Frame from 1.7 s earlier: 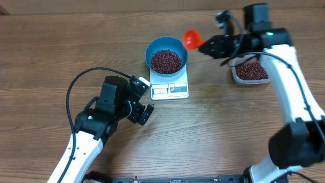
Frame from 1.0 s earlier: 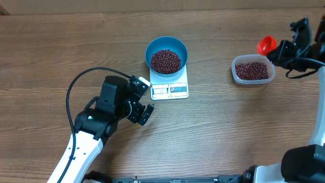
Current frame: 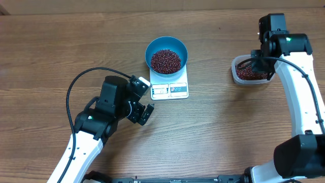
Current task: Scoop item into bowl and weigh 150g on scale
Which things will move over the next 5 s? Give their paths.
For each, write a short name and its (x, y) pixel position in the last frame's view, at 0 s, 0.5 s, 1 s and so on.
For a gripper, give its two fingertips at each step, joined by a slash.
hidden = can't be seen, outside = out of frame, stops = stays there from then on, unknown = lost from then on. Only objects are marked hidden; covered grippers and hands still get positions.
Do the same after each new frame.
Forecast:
red measuring scoop: hidden hidden (178, 44) (174, 46) (174, 49) (171, 52) (173, 48) (174, 48) (174, 48) (172, 50) (170, 53)
robot's right gripper: (264, 66)/(264, 66) (202, 43)/(202, 43) (178, 59)/(178, 59) (179, 56)/(179, 56) (178, 60)/(178, 60) (174, 63)/(174, 63) (176, 56)/(176, 56) (177, 57)/(177, 57) (178, 56)/(178, 56) (177, 59)/(177, 59) (175, 60)/(175, 60)

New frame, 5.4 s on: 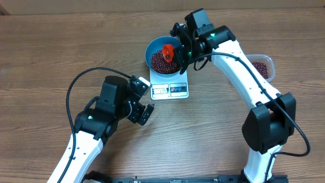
red measuring scoop: (171, 53) (172, 49) (173, 46) (174, 45) (175, 46) (176, 48) (176, 48) (177, 45) (176, 46) stops
robot's right gripper: (176, 59)/(176, 59) (176, 55)/(176, 55) (179, 55)/(179, 55) stops

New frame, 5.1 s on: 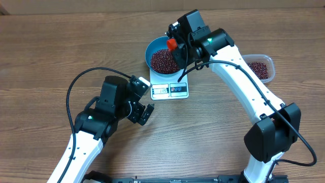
red measuring scoop: (174, 47) (175, 46) (174, 48) (174, 48) (175, 48) (176, 48) (176, 48) (175, 48) (174, 49) (172, 51) (171, 52)

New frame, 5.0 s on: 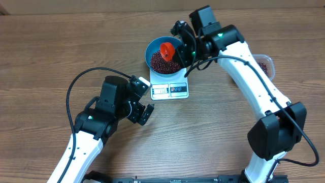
red measuring scoop: (171, 52) (204, 41) (252, 52) (266, 56) (261, 59) (258, 65) (254, 72) (253, 75) stops
robot's right gripper: (176, 59)/(176, 59) (210, 49)/(210, 49) (268, 57)/(268, 57) (266, 67)/(266, 67) (263, 69)/(263, 69) (257, 67)/(260, 68) (252, 65)/(255, 67) (239, 61)/(254, 69) (245, 74)/(269, 83) (246, 76)/(270, 85) (251, 72)/(280, 75)

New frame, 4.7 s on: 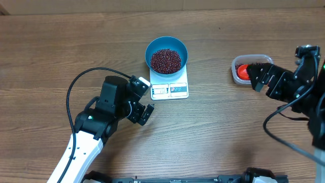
robot's left gripper: (131, 91)/(152, 106) (131, 92)/(152, 107) (131, 92)/(152, 107) (131, 92)/(152, 107) (131, 92)/(152, 107) (131, 92)/(152, 107) (131, 92)/(152, 107) (131, 92)/(152, 107) (121, 84)/(145, 99) (102, 84)/(130, 96) (91, 94)/(120, 102)
robot's right gripper: (249, 68)/(275, 76) (249, 78)/(277, 80) (237, 94)/(263, 93) (233, 100)/(258, 98) (232, 102)/(256, 101) stops

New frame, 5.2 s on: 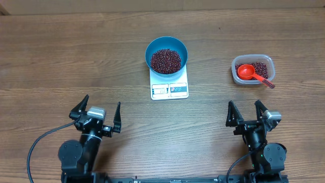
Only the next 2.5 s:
robot's left gripper: (89, 96)/(118, 103) (88, 103)/(117, 107) (93, 104)/(120, 110) stops

